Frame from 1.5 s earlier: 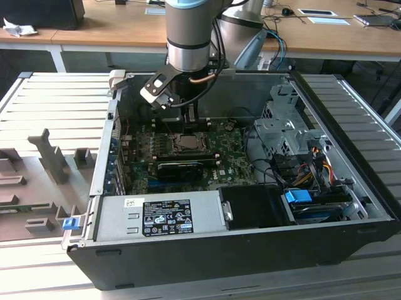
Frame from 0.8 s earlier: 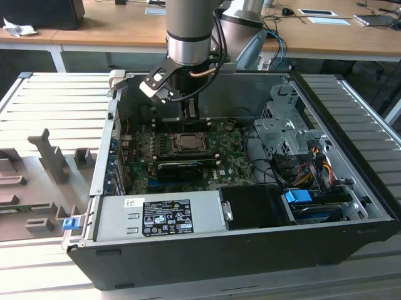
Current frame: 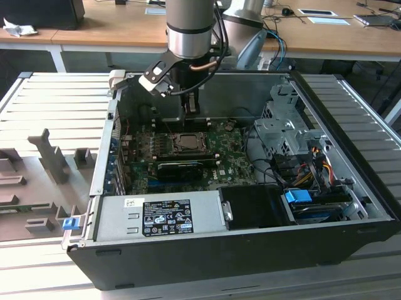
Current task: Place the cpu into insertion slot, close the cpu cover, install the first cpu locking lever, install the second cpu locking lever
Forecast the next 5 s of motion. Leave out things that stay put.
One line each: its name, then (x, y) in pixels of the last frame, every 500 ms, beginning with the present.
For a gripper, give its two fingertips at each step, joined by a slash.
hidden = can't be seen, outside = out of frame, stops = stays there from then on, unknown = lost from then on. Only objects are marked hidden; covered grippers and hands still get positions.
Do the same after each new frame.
gripper: (190, 130)/(190, 130) (190, 121)/(190, 121) (190, 113)/(190, 113) (190, 113)/(190, 112) stops

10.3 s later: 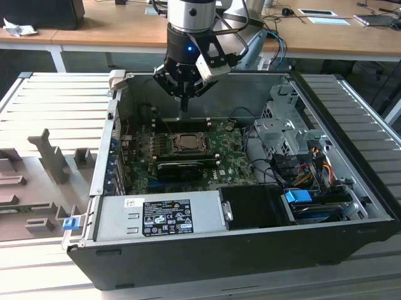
gripper: (184, 116)/(184, 116) (184, 119)/(184, 119) (184, 122)/(184, 122) (183, 123)/(183, 123) (182, 125)/(182, 125) (181, 128)/(181, 128) (178, 130)/(178, 130) (175, 132)/(174, 132) (169, 135)/(169, 135) stops

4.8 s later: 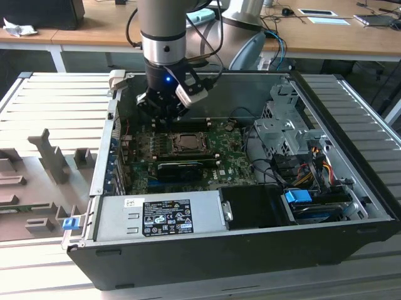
gripper: (170, 135)/(170, 135) (170, 136)/(169, 136) (167, 136)/(167, 136) (167, 136)/(166, 136) (165, 136)/(165, 136) (162, 135)/(162, 135) (159, 132)/(159, 132) (158, 130)/(157, 130) (157, 127)/(156, 127) stops

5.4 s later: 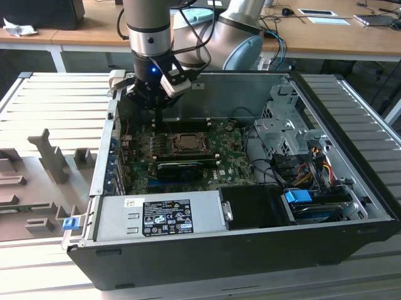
metal cpu locking lever: (168, 125) (169, 125) (170, 124) (171, 124) (176, 125) (185, 127) stops
gripper: (159, 126)/(159, 126) (162, 126)/(162, 126) (164, 126)/(164, 126) (167, 126)/(166, 126) (169, 126)/(169, 126) (172, 126)/(172, 126) (174, 126)/(174, 126) stops

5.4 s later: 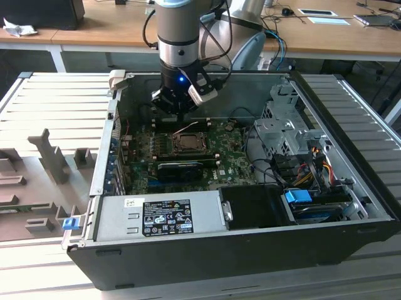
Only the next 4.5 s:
gripper: (181, 128)/(180, 128) (182, 130)/(182, 130) (183, 130)/(183, 130) (183, 130)/(183, 130) (185, 130)/(184, 130) (186, 130)/(185, 130) (186, 130)/(186, 130) (187, 130)/(187, 130) (190, 130)/(190, 130) (192, 131)/(192, 131)

